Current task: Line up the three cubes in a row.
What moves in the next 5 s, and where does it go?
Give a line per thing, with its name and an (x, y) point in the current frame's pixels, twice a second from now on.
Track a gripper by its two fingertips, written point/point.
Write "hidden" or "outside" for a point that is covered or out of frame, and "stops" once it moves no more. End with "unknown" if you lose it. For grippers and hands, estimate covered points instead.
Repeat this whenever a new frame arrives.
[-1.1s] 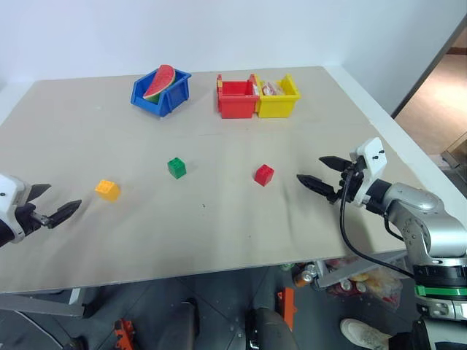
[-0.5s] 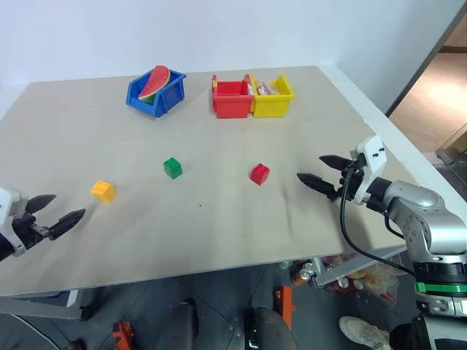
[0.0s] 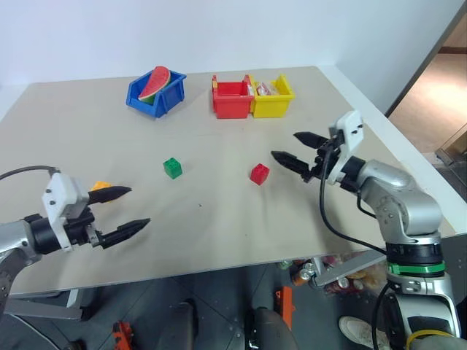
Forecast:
red cube: (260, 174) (260, 174) (259, 174) (253, 175) (228, 194) (228, 198) (228, 203) stops
left gripper: (132, 190)/(150, 219) (169, 195)/(183, 225) (177, 194)/(190, 225) (180, 188)/(195, 220) (177, 194)/(192, 225) (174, 197)/(190, 227) (171, 199)/(187, 229) (150, 174)/(174, 195) (143, 156)/(167, 173) (157, 156)/(176, 172) (166, 163)/(178, 174)
right gripper: (293, 134)/(271, 152) (269, 150)/(249, 166) (261, 161)/(244, 175) (255, 169)/(244, 180) (231, 186)/(223, 203) (229, 189)/(225, 211) (227, 191)/(226, 220) (225, 163)/(222, 192) (232, 151)/(222, 181) (240, 145)/(227, 175) (243, 146)/(230, 175)

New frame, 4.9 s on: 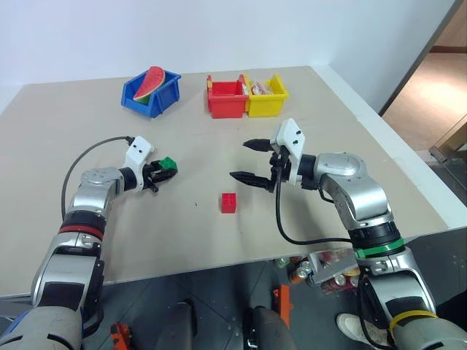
green cube: (168, 167) (175, 180) (186, 204) (191, 208) stops
yellow cube: hidden (100, 192) (100, 192) (100, 192) (100, 192) (100, 192) (100, 192) (98, 191) (104, 191) (134, 197) (157, 216)
left gripper: (165, 161)/(177, 171) (172, 174)/(183, 188) (186, 195)/(194, 212) (191, 199)/(200, 216) (196, 195)/(201, 224) (148, 148)/(168, 173) (75, 156)/(109, 165) (88, 182)/(115, 188) (100, 187)/(118, 192) (131, 192)/(146, 202) (157, 208)/(168, 226)
right gripper: (242, 144)/(229, 173) (244, 155)/(232, 185) (242, 165)/(233, 195) (239, 168)/(231, 199) (238, 169)/(231, 201) (239, 168)/(232, 199) (231, 167)/(225, 199) (230, 168)/(226, 201) (234, 169)/(229, 202) (235, 168)/(231, 202) (238, 168)/(235, 201)

